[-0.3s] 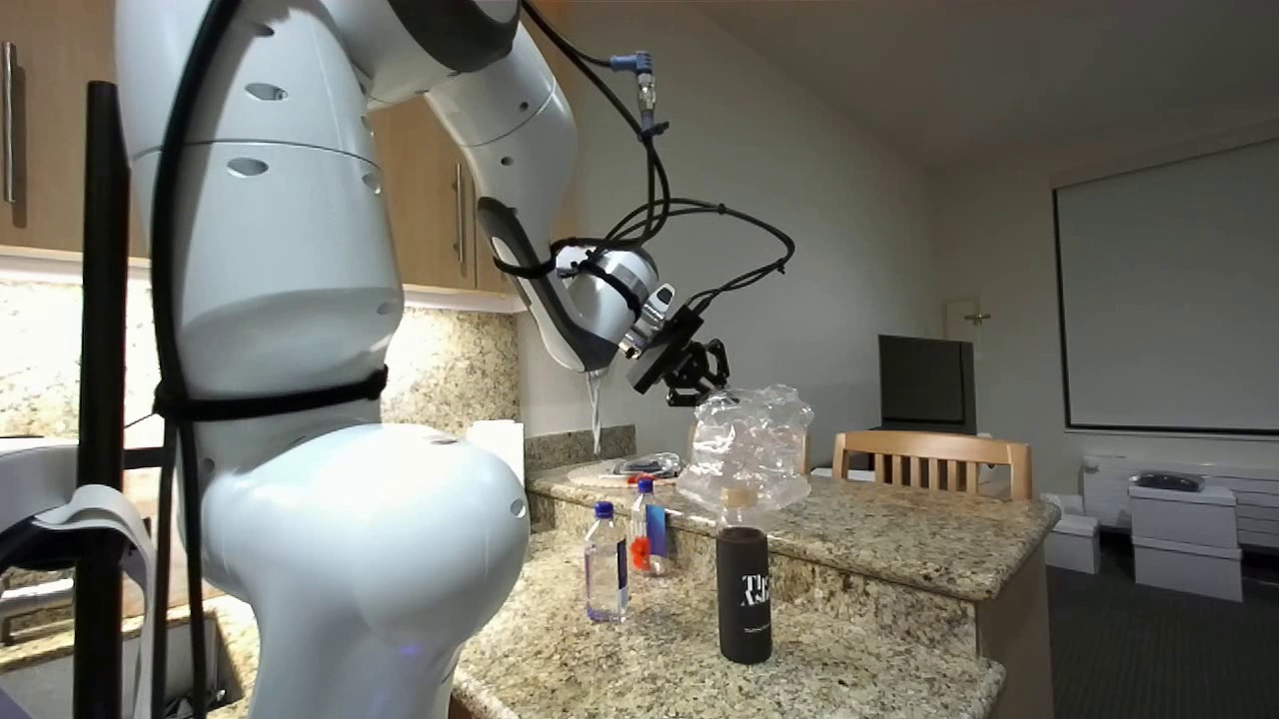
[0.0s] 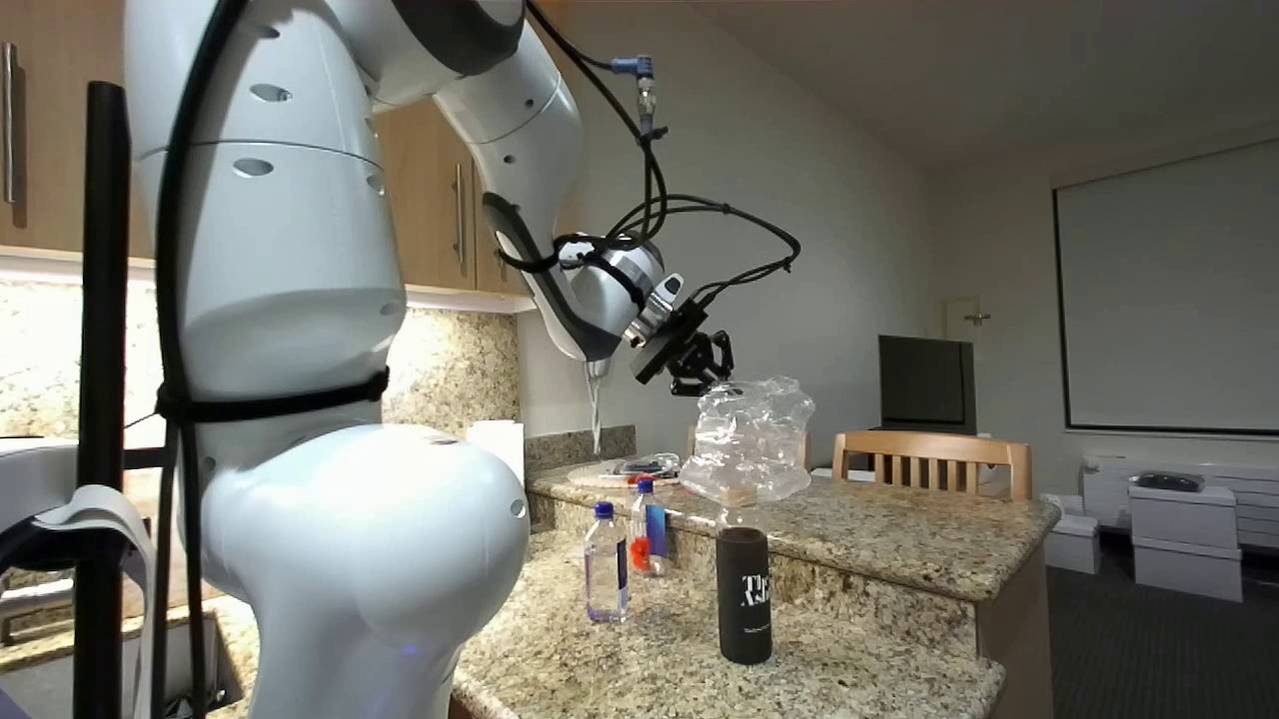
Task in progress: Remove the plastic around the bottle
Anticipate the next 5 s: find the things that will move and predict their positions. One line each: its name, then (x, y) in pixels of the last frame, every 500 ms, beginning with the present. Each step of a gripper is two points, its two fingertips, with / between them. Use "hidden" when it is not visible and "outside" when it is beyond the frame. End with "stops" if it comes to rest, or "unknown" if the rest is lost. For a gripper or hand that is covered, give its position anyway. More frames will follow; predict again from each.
clear plastic bag: (747, 441) (752, 433) (756, 424) (758, 417) (751, 417) (745, 427) (744, 430) (734, 433) (710, 436) (681, 426) (647, 428)
gripper: (740, 392)/(736, 396) (738, 383)/(733, 387) (727, 372)/(723, 376) (731, 369)/(727, 372) (727, 368)/(723, 371) (720, 386)/(715, 388) (734, 379)/(729, 380) (732, 381)/(728, 382) (703, 390)/(698, 390) (674, 371)/(669, 371) (643, 356)/(638, 356)

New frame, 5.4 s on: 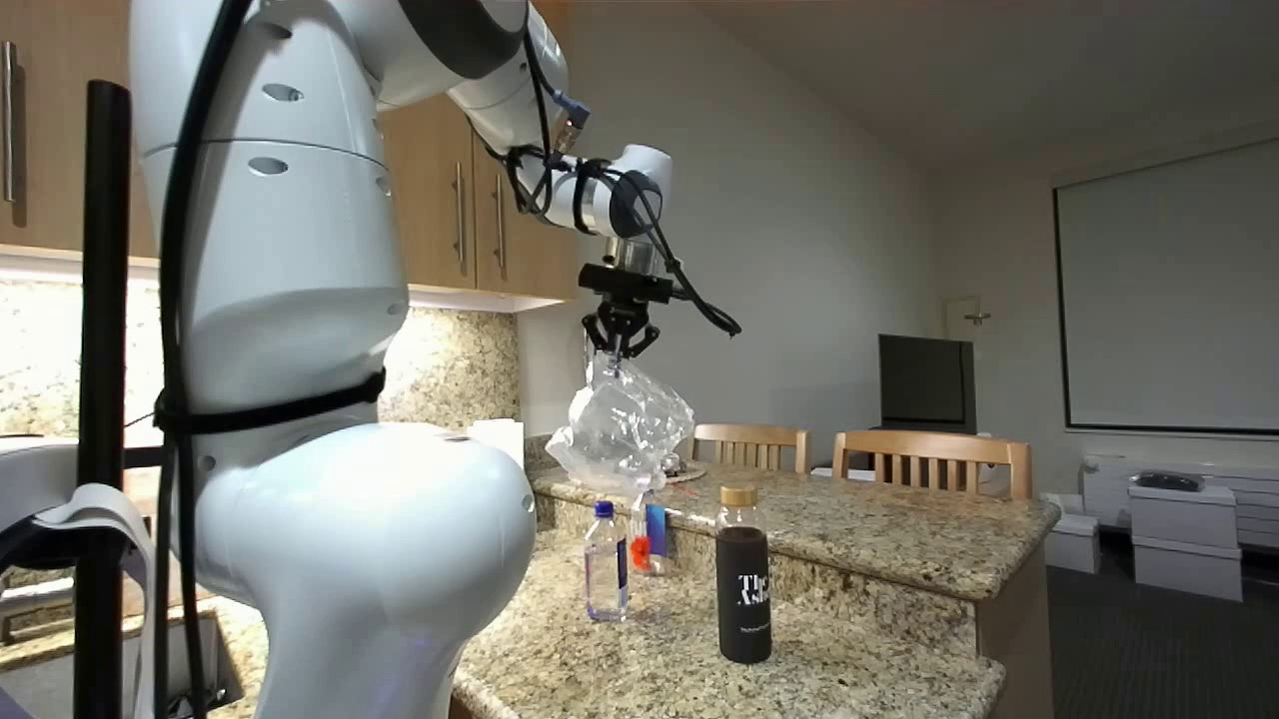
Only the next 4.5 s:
clear plastic bag: (620, 429) (615, 458) (609, 486) (605, 516) (602, 551) stops
gripper: (616, 378)/(611, 377) (595, 420)/(590, 419) (584, 434)/(580, 433) (562, 468)/(557, 467) (568, 487)/(547, 484) (604, 476)/(559, 470) (637, 425)/(588, 424) (677, 394)/(626, 404) (682, 399)/(627, 405) (688, 405)/(631, 410)

